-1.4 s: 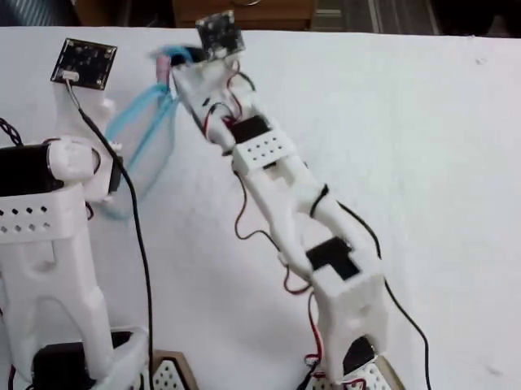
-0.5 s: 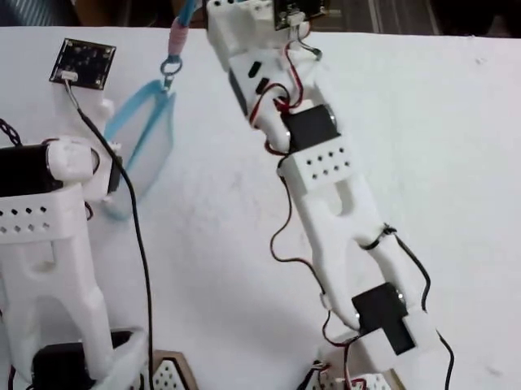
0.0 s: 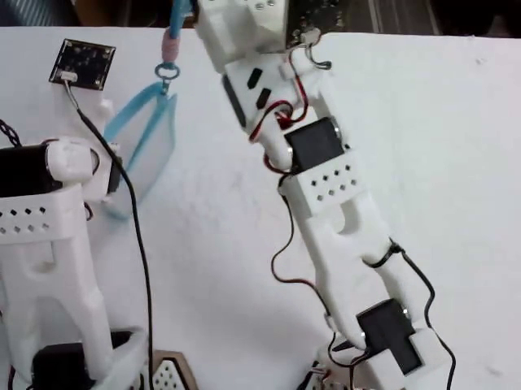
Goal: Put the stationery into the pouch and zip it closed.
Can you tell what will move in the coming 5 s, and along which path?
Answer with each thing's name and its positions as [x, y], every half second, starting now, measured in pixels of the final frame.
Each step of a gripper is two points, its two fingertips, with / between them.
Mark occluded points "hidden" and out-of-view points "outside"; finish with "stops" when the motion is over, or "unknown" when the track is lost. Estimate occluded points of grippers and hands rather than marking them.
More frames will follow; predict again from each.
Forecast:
clear pouch with blue zipper: [138, 150] [160, 149] [182, 147] [197, 147] [201, 148] [204, 149] [187, 182] [174, 199] [178, 179] [183, 181] [183, 183]
left gripper: [102, 149]/[109, 149] [63, 163]/[92, 157] [23, 176]/[75, 165] [18, 173]/[76, 160] [61, 145]/[106, 136] [105, 118]/[135, 111] [123, 100]/[148, 94] [112, 118]/[140, 113] [66, 184]/[104, 183] [58, 177]/[115, 167] [84, 145]/[145, 139]

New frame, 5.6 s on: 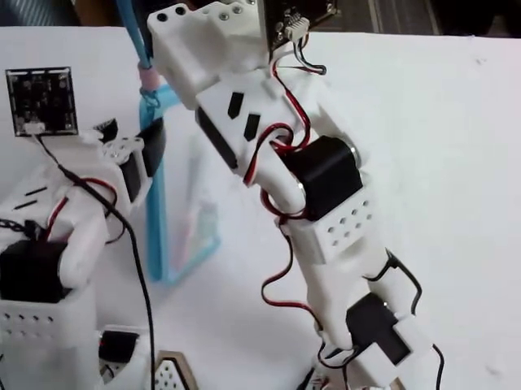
clear pouch with blue zipper: [182, 184] [182, 184] [176, 180] [179, 183] [180, 188] [178, 196] [255, 155] [287, 131] [291, 134] [293, 146] [297, 150]
left gripper: [115, 119]/[162, 117] [124, 115]/[165, 113] [135, 115]/[156, 113] [152, 133]/[170, 133] [154, 156]/[168, 157] [131, 187]/[145, 187] [91, 218]/[99, 217] [96, 215]/[101, 215] [106, 202]/[112, 202] [110, 185]/[116, 185] [99, 184]/[105, 184]
right gripper: outside outside outside outside outside outside outside [376, 69]/[383, 69] [374, 100]/[381, 100] [370, 150]/[378, 150] [392, 191]/[403, 192]

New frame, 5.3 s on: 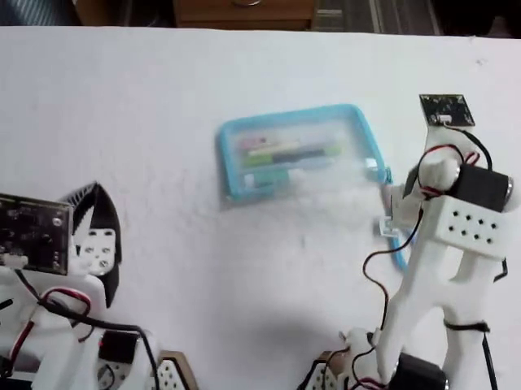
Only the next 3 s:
left gripper: [93, 183]/[99, 183] [72, 219]/[79, 219] [79, 228]/[86, 228] [90, 240]/[97, 240] [96, 247]/[103, 247] stops
right gripper: [405, 215]/[418, 218] [392, 229]/[409, 232] [356, 249]/[368, 248] [337, 266]/[344, 264] [333, 273]/[340, 270] stops

